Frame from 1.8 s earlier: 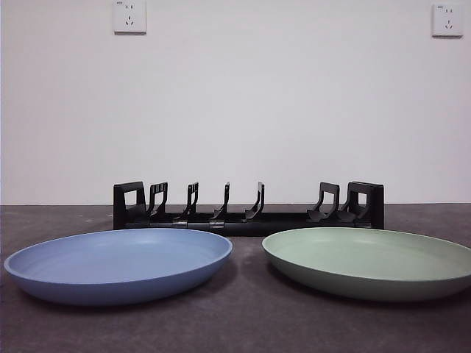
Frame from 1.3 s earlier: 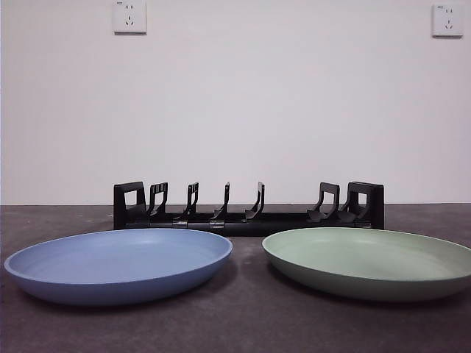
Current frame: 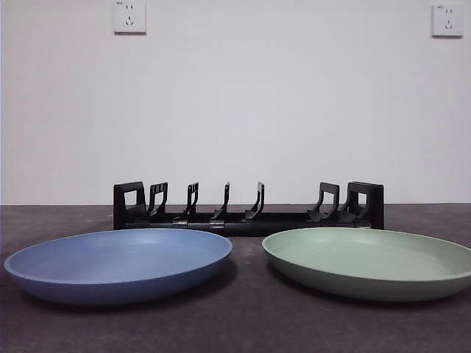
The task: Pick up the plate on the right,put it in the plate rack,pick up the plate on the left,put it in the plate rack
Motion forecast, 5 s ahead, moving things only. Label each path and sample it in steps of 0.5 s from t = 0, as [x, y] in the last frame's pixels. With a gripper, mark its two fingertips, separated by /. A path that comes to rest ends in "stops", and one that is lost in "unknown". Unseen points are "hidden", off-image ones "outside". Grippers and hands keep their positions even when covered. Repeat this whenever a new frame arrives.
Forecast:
green plate: [372, 264] [372, 264] [372, 264] [372, 264] [372, 264] [366, 264] [365, 249] [364, 169] [350, 66] [338, 46] [336, 43]
left gripper: outside outside outside outside outside outside outside [123, 12]/[144, 0] [182, 9]/[216, 0] [208, 74]/[261, 14] [224, 73]/[255, 32]
right gripper: outside outside [432, 135]/[470, 151] [411, 211]/[470, 225] [418, 238]/[467, 246] [429, 251]/[455, 253] [438, 241]/[449, 240] [440, 163]/[450, 163] [437, 64]/[446, 66] [432, 41]/[442, 47] [431, 39]/[440, 47]

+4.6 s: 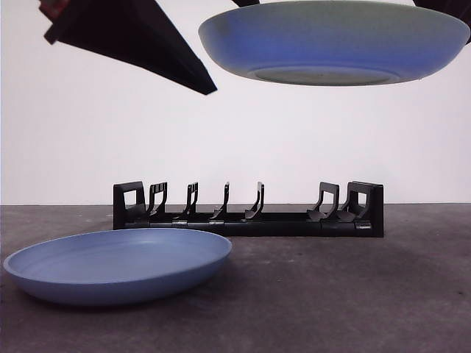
green plate: [335, 43] [336, 43] [330, 46] [304, 46] [284, 38] [226, 17] [182, 63] [182, 138] [180, 154] [180, 167] [184, 170]
left gripper: [211, 92]/[269, 18] [227, 68]/[252, 36] [232, 68]/[242, 50] [231, 73]/[236, 58] [265, 35]/[264, 22] outside [187, 33]/[181, 28] [190, 115]/[185, 111] [187, 137]/[183, 132] [181, 145]/[183, 139] [153, 75]/[170, 64]
right gripper: [431, 38]/[440, 46] [430, 40]/[440, 47] [427, 31]/[435, 50] [397, 9]/[403, 74] outside outside outside outside outside outside [442, 0]/[456, 45]

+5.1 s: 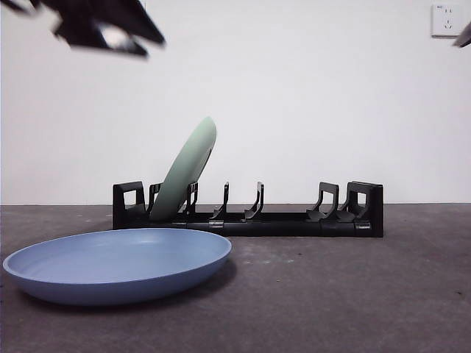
blue plate: [119, 266] [119, 266] [119, 266] [108, 268] [151, 218] [232, 106] [258, 55] [277, 45] [289, 23] [273, 50] [258, 114]
left gripper: [146, 54]/[163, 42] outside outside outside outside [130, 90]/[190, 63] [154, 81]/[178, 61] [204, 57]/[208, 41] outside [283, 60]/[277, 55] [273, 106]/[268, 102]
right gripper: [442, 0]/[456, 45] [243, 115]/[303, 156] [202, 214]/[260, 238] [199, 257]/[226, 263] [249, 203]/[261, 202] [328, 97]/[340, 103] [354, 57]/[362, 73] outside outside outside outside

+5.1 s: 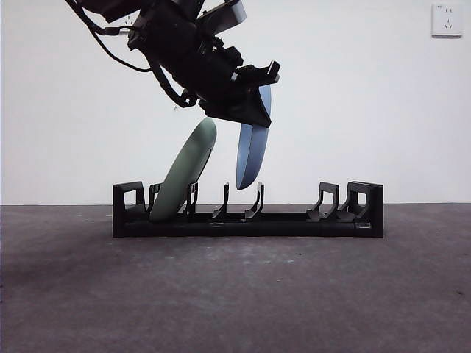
blue plate: [254, 132] [249, 156] [252, 168] [256, 171] stops
left gripper: [269, 125]/[265, 121] [265, 154]/[261, 148] [255, 168]/[269, 167] [244, 119]/[268, 115] outside outside outside outside outside outside outside

